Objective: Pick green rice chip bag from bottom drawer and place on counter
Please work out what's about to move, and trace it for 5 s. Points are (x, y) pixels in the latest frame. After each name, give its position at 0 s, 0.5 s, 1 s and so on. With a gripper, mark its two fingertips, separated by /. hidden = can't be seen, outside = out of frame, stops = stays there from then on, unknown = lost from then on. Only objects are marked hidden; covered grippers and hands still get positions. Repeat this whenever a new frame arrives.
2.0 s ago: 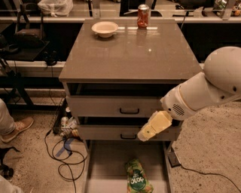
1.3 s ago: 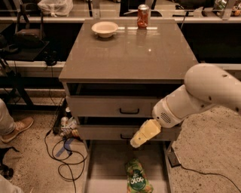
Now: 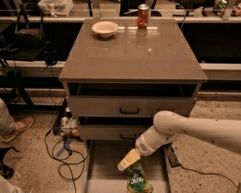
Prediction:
green rice chip bag: (138, 179) (138, 179) (138, 179) (138, 179) (138, 179) (137, 179) (132, 181) (131, 180) (131, 179) (141, 173) (151, 170)
robot gripper: (119, 168)/(124, 162) (119, 168)/(124, 162) (125, 167)/(130, 162) (126, 171)/(131, 165) (123, 172)/(130, 167) (122, 174)/(129, 169) (124, 176)/(128, 171) (126, 177)/(128, 172) (128, 176)/(129, 173) (138, 170)/(140, 167) (148, 167)/(150, 164)

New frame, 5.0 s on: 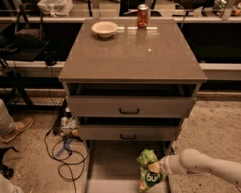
green rice chip bag: (151, 170) (152, 167) (156, 161) (164, 150) (172, 133) (180, 113) (186, 77) (177, 43) (167, 29) (157, 27) (153, 26)
robot gripper: (148, 167)/(150, 164) (150, 165)/(152, 162) (156, 161)/(159, 158) (166, 152)/(168, 147) (175, 136)/(178, 131) (184, 118)/(187, 112) (189, 83)/(192, 75) (180, 47)/(183, 40) (169, 32)/(173, 25) (159, 27)/(162, 21) (154, 26)/(157, 20)

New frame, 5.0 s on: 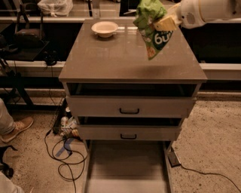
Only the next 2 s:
green rice chip bag: (153, 26) (144, 28) (131, 26) (125, 33) (120, 52)
robot gripper: (154, 26)/(157, 20) (144, 27)/(146, 22) (131, 24)/(132, 20) (125, 26)/(125, 21) (122, 32)/(121, 26)

